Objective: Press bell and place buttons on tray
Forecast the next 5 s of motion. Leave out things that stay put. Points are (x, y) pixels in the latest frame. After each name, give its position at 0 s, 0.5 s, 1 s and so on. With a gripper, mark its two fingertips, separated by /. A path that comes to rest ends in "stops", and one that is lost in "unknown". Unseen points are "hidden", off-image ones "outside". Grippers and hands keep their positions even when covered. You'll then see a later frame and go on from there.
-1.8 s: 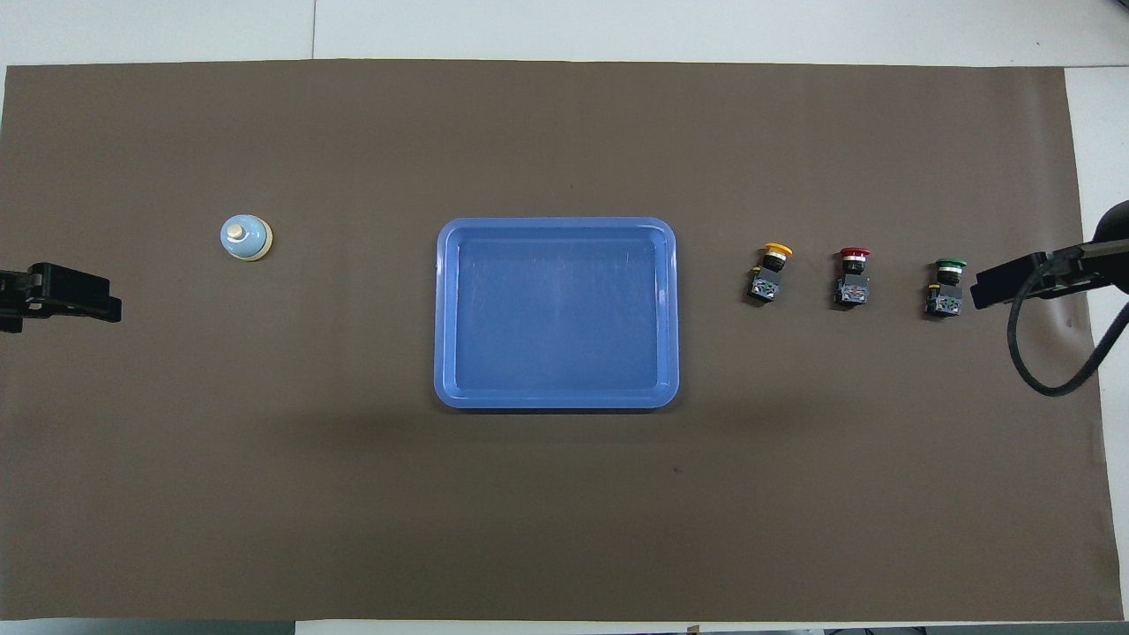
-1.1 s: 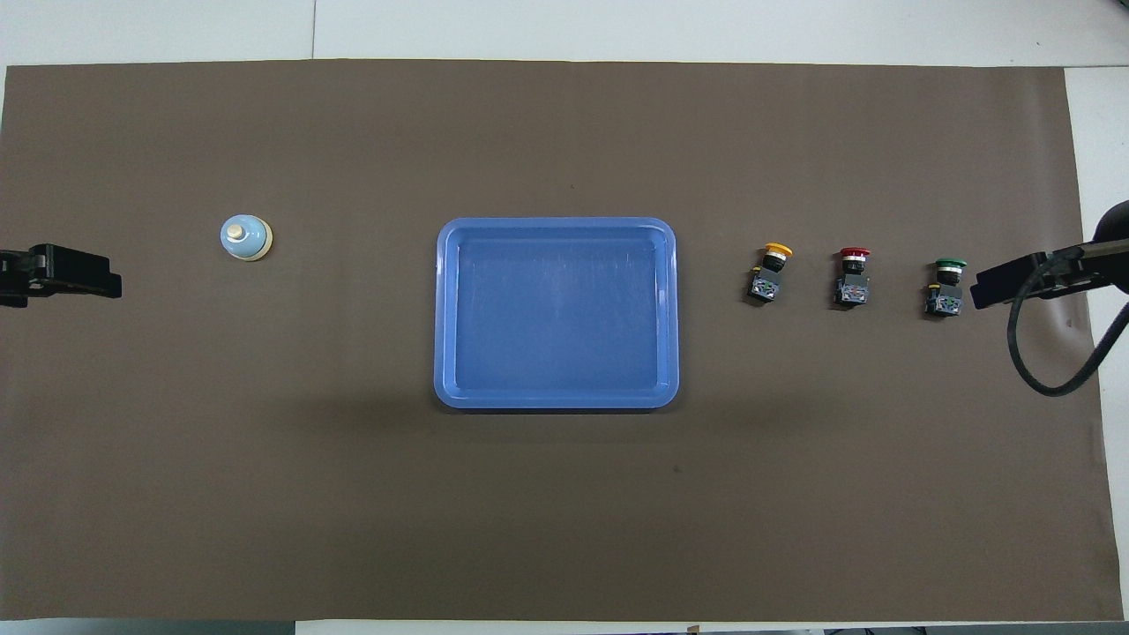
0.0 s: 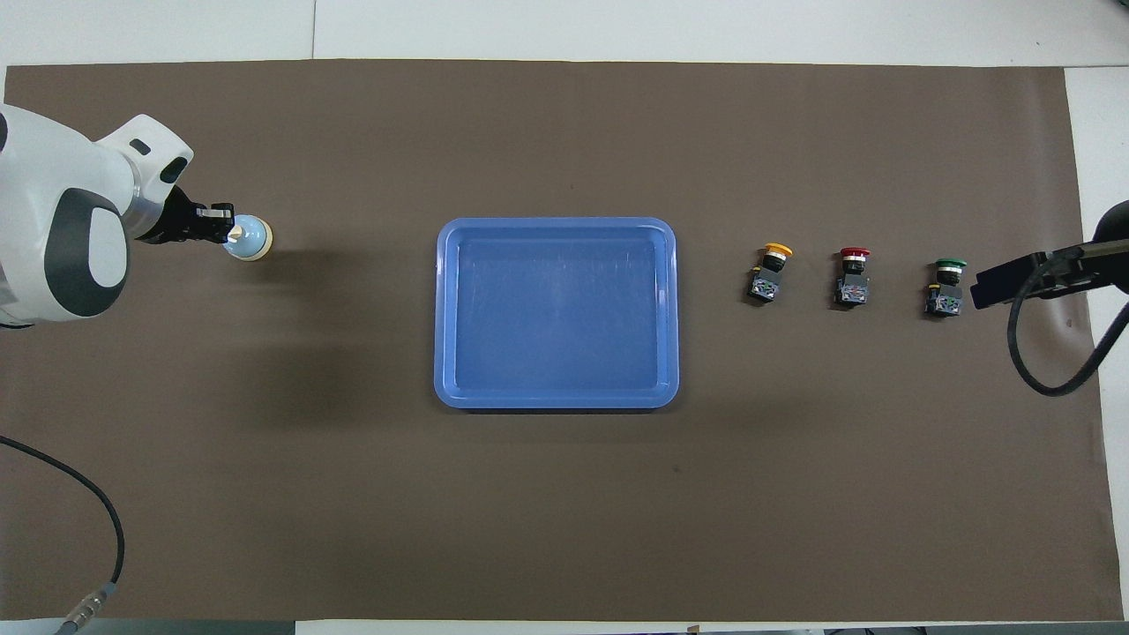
robot's left gripper: (217, 230)/(217, 230) (222, 223)/(221, 223) (224, 218)/(224, 218) (161, 223)/(150, 224) (109, 271)/(19, 283) (110, 291)/(15, 303) (113, 301)/(19, 313) stops
robot's right gripper: (1077, 281)/(982, 296) (1077, 281)/(982, 296) (1077, 281)/(982, 296) (1077, 281)/(981, 296) (1076, 281)/(981, 296) (1072, 281)/(977, 296) (1016, 269)/(922, 276) (867, 261)/(789, 251) (814, 273)/(749, 261) (799, 275)/(739, 262) (787, 275)/(738, 265)

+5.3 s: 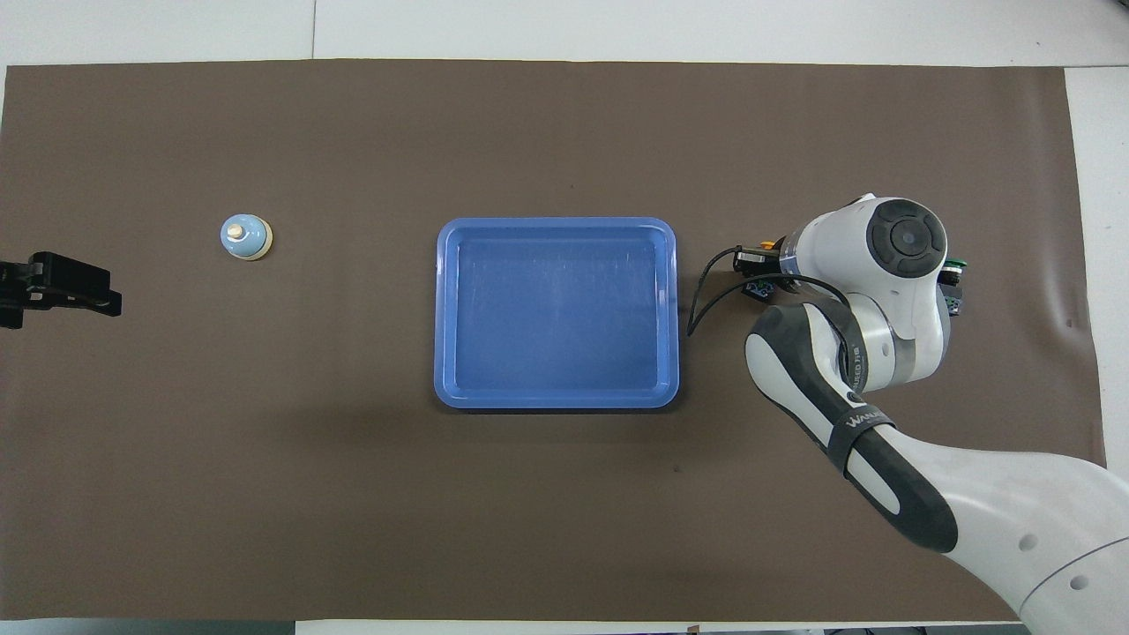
yellow push button: (766, 270) (764, 246) (688, 266) (632, 302) hidden hidden (621, 325) stops
robot's right gripper: (773, 273)/(748, 268) (777, 253)/(751, 248) (681, 272)/(653, 271) (636, 314)/(609, 316) (635, 323)/(601, 324) (680, 295)/(613, 286) (838, 247)/(769, 228) (908, 262)/(843, 247) (881, 285)/(822, 271) (863, 288)/(829, 281) (855, 279)/(829, 274)

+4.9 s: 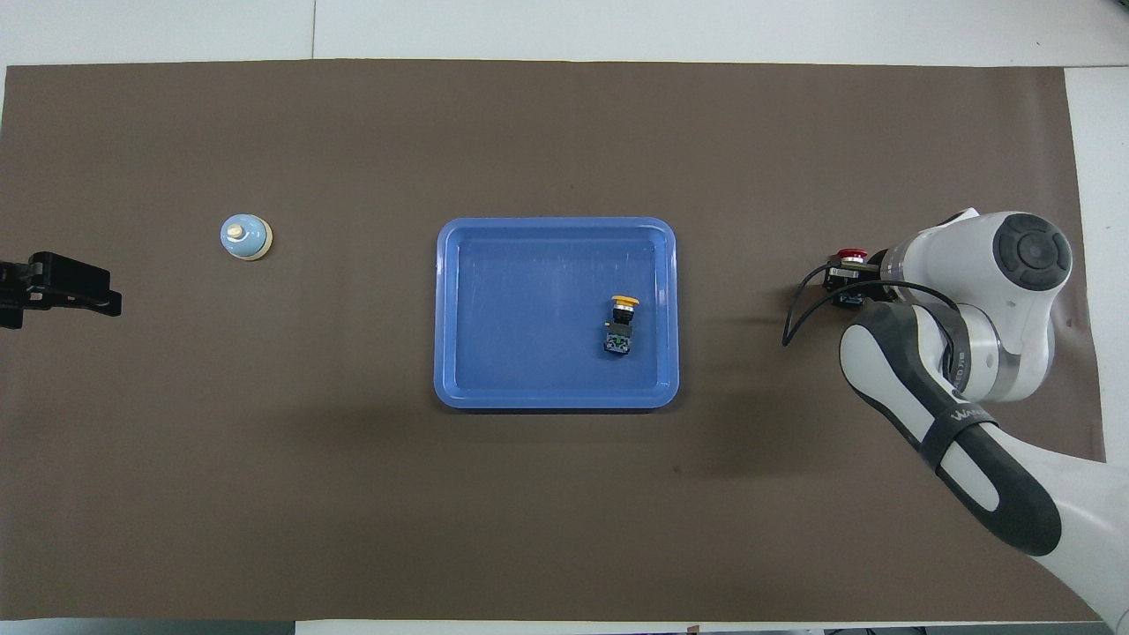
red push button: (850, 279) (781, 238) (677, 254) hidden hidden hidden (561, 298) stops
robot's right gripper: (857, 288)/(831, 284) (794, 252)/(764, 249) (642, 271)/(611, 267) (568, 292)/(541, 288) (573, 306)/(547, 301) (589, 310)/(535, 297) (667, 264)/(599, 241) (881, 220)/(804, 202) (987, 238)/(913, 223) (993, 278)/(927, 264) (989, 295)/(925, 283)

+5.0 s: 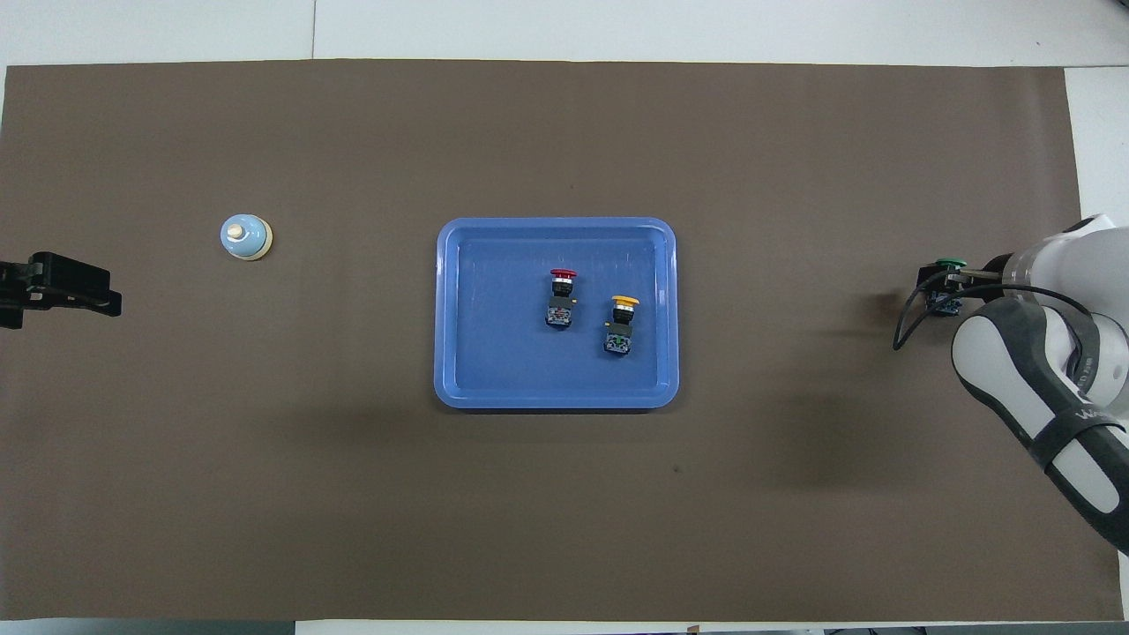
green push button: (946, 289) (946, 289) (950, 287) (916, 273) (755, 238) hidden hidden hidden hidden (492, 316) (492, 316)
robot's right gripper: (989, 295)/(926, 284) (987, 303)/(925, 293) (963, 300)/(936, 296) (934, 265)/(906, 263) (762, 256)/(731, 254) (602, 309)/(570, 306) (514, 312)/(486, 307) (506, 321)/(479, 317) (518, 325)/(467, 317) (552, 298)/(487, 284) (696, 228)/(623, 210)

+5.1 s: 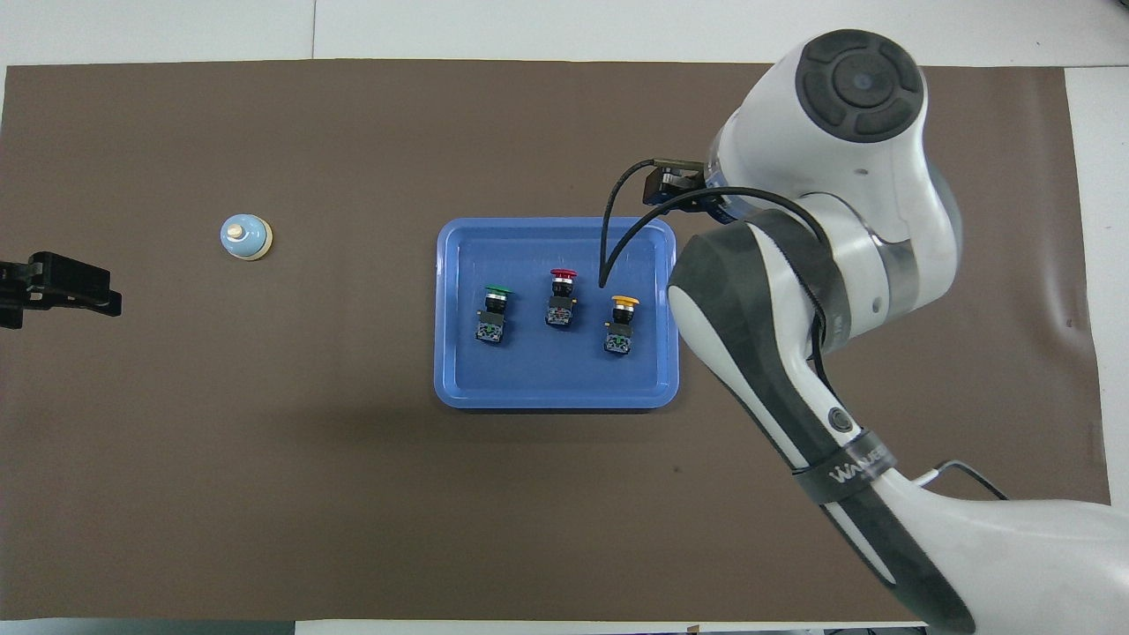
robot's left gripper: (106, 301)/(10, 314) (106, 301)/(10, 314) (106, 301)/(10, 314) (113, 277)/(44, 286) (160, 236)/(159, 236) (213, 224)/(212, 224) (224, 224)/(224, 224) (225, 227)/(225, 227) (156, 221)/(139, 223) (107, 289)/(13, 300) (112, 293)/(16, 304)
robot's right gripper: (738, 219)/(662, 205) (887, 201)/(804, 201) (1005, 227)/(911, 231) (1050, 275)/(954, 275) stops

